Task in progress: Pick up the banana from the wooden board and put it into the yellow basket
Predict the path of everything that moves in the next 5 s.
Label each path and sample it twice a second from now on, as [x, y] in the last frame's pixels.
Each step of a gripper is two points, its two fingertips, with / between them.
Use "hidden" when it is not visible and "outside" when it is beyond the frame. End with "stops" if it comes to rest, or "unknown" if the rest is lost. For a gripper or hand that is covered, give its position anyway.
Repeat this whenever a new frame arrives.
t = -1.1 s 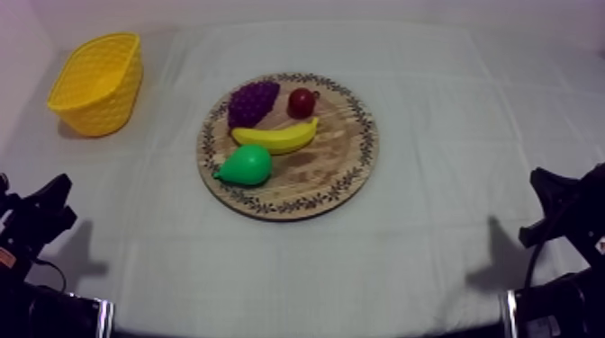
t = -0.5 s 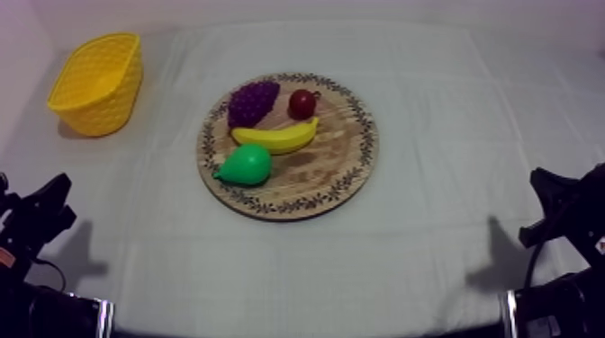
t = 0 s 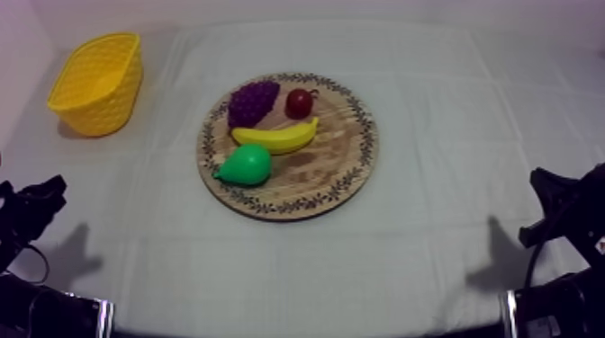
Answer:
robot's left gripper: [63, 184]/[63, 184] [62, 140]/[62, 140] [71, 79]/[71, 79] [153, 50]/[153, 50] [261, 54]/[261, 54] [257, 67]/[258, 67] [238, 56]/[245, 75] [239, 86]/[250, 117] [266, 123]/[277, 153] [273, 136]/[285, 162] [277, 142]/[286, 160]

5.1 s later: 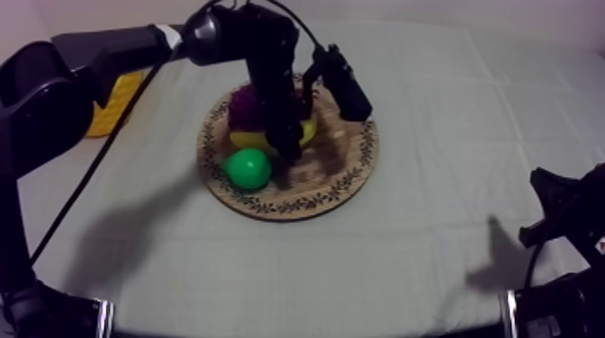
yellow banana: [274, 139] [261, 93] [198, 62] [149, 49] [122, 64] [95, 78] [93, 89] stops
robot's left gripper: [279, 138]/[288, 156] [264, 90]/[275, 109] [207, 52]/[219, 68] [134, 40]/[146, 51] [93, 55]/[106, 62] [91, 63]/[108, 70] [88, 54]/[97, 56] [83, 36]/[84, 37] [61, 74]/[62, 74] [65, 167]/[65, 167] [60, 188]/[62, 188]

